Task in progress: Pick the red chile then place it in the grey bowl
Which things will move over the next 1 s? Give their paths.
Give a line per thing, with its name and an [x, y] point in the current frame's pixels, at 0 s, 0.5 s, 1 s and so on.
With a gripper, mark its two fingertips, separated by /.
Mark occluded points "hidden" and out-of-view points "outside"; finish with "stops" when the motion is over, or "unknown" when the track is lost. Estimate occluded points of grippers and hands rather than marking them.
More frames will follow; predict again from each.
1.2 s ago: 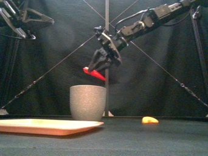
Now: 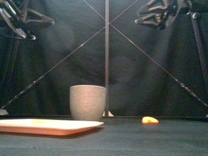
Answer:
right gripper: [137, 13]/[135, 22] [166, 14]/[161, 24] [171, 18]/[165, 27]

